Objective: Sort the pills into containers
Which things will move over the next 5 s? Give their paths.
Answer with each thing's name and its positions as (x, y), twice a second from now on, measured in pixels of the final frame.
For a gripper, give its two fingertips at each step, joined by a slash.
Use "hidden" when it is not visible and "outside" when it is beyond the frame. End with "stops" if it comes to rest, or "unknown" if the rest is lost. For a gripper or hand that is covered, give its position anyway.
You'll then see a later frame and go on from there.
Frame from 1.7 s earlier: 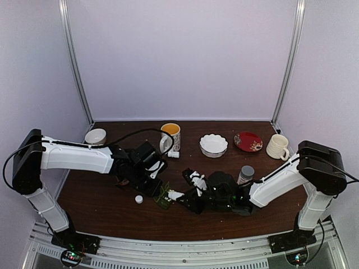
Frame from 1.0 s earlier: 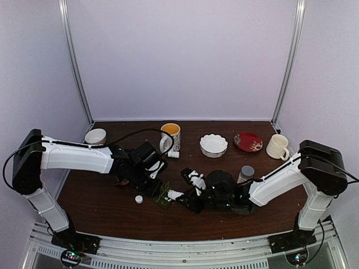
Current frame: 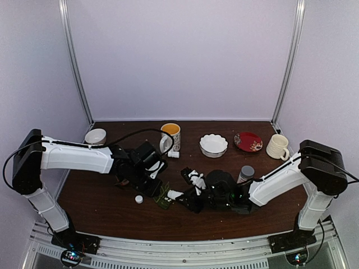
white pill bottle: (176, 196) (175, 195) (174, 195) (174, 195) (173, 195) (173, 196) (173, 195) (173, 195) (174, 195) (177, 184) (189, 161)
robot's left gripper: (158, 194)/(159, 194) (158, 194)/(159, 194) (157, 193)/(159, 194) (157, 194)/(160, 195) (157, 194)/(160, 195) (157, 193)/(160, 195) (157, 193)/(160, 194) (157, 193)/(160, 194) (157, 192)/(160, 193) (150, 181)/(155, 183) (139, 177)/(144, 179)
robot's right gripper: (177, 199)/(181, 195) (176, 198)/(180, 194) (176, 198)/(180, 195) (176, 198)/(180, 194) (175, 198)/(179, 195) (175, 198)/(179, 195) (175, 198)/(179, 195) (174, 198)/(178, 195) (175, 198)/(179, 195) (177, 194)/(180, 191) (189, 161)/(192, 156)

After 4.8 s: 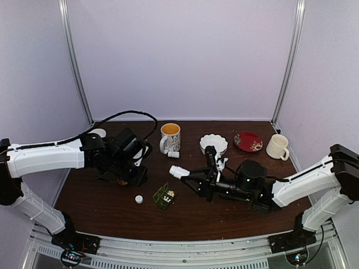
white pill bottle: (179, 173) (200, 149) (220, 125) (229, 116) (229, 120) (230, 121) (230, 122) (228, 123) (208, 136) (189, 141) (176, 143)
white bottle cap: (139, 199) (139, 199) (139, 199) hidden hidden hidden hidden hidden (150, 143) (154, 139) (157, 135)
robot's left gripper: (142, 178)/(146, 180) (136, 182)/(140, 184) (135, 186)/(140, 188) (135, 193)/(147, 199) (134, 196)/(146, 201) (135, 197)/(144, 201) (136, 198)/(144, 201) (135, 196)/(141, 199) (142, 147)/(147, 148) (157, 140)/(157, 139) (158, 136)/(157, 134)
robot's right gripper: (182, 178)/(185, 174) (223, 123)/(225, 116) (232, 118)/(234, 110) (238, 124)/(239, 115) (232, 130)/(233, 121) (232, 132)/(233, 123) (232, 132)/(234, 123) (230, 134)/(231, 125) (213, 147)/(214, 138) (191, 149)/(192, 139) (178, 152)/(179, 143)

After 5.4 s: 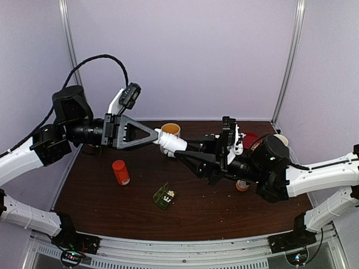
white pill bottle: (173, 143) (172, 147) (172, 149) (173, 140) (173, 133) (176, 134) (182, 134) (190, 132) (192, 131) (189, 132) (183, 136)
white bottle cap: (158, 136) (159, 143) (160, 145) (160, 136) (160, 128) (162, 129) (169, 129) (177, 127) (179, 126) (176, 127) (170, 133)
robot's left gripper: (159, 137)/(157, 136) (159, 145)/(159, 143) (162, 151)/(163, 149) (161, 143)/(161, 143) (164, 127)/(163, 135) (164, 124)/(161, 136) (172, 124)/(169, 135) (177, 125)/(177, 130) (182, 129)/(181, 127) (178, 126)/(177, 128) (171, 127)/(168, 140)
robot's right gripper: (176, 152)/(178, 142) (173, 156)/(176, 146) (175, 161)/(178, 150) (172, 154)/(176, 144) (175, 142)/(177, 136) (176, 142)/(176, 138) (184, 143)/(186, 134) (189, 140)/(194, 129) (192, 141)/(197, 128) (190, 141)/(194, 129) (184, 145)/(185, 137)

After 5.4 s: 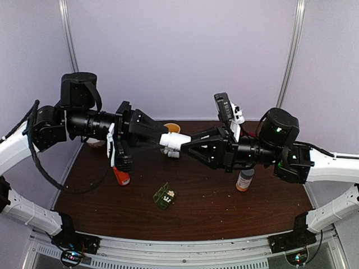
white pill bottle: (178, 141) (189, 141) (197, 137) (189, 140) (184, 144) (184, 143) (183, 141) (182, 143) (180, 145) stops
white bottle cap: (164, 140) (177, 139) (185, 135) (178, 138) (172, 141) (172, 140) (171, 139) (170, 141) (168, 143) stops
robot's left gripper: (167, 132)/(165, 143) (161, 120)/(160, 152) (137, 87)/(149, 113) (162, 122)/(165, 122) (167, 134)/(167, 129) (172, 140)/(172, 136) (170, 141)/(170, 137) stops
robot's right gripper: (181, 148)/(181, 143) (194, 147)/(193, 141) (202, 143)/(204, 134) (194, 149)/(197, 137) (188, 151)/(191, 138) (184, 150)/(187, 138) (186, 149)/(189, 136) (186, 151)/(188, 139) (184, 153)/(187, 141) (182, 152)/(185, 140) (182, 151)/(184, 140)

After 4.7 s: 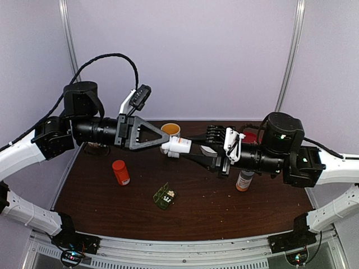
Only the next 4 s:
white pill bottle: (178, 145) (178, 143) (178, 142) (152, 149) (133, 152) (133, 154) (137, 156) (142, 158) (143, 158)
white bottle cap: (165, 143) (166, 140) (167, 139) (143, 146) (129, 148) (130, 149) (135, 151) (141, 153) (142, 154)
robot's left gripper: (168, 141)/(169, 140) (169, 143)/(170, 141) (170, 145)/(170, 144) (150, 148)/(153, 149) (122, 158)/(128, 160) (135, 145)/(140, 147) (136, 153)/(146, 156) (131, 151)/(145, 156) (129, 145)/(143, 149)
robot's right gripper: (182, 152)/(184, 140) (181, 150)/(184, 139) (181, 150)/(184, 138) (182, 161)/(189, 138) (181, 166)/(189, 147) (189, 165)/(204, 154) (197, 167)/(210, 156) (186, 156)/(195, 150) (174, 150)/(182, 146)

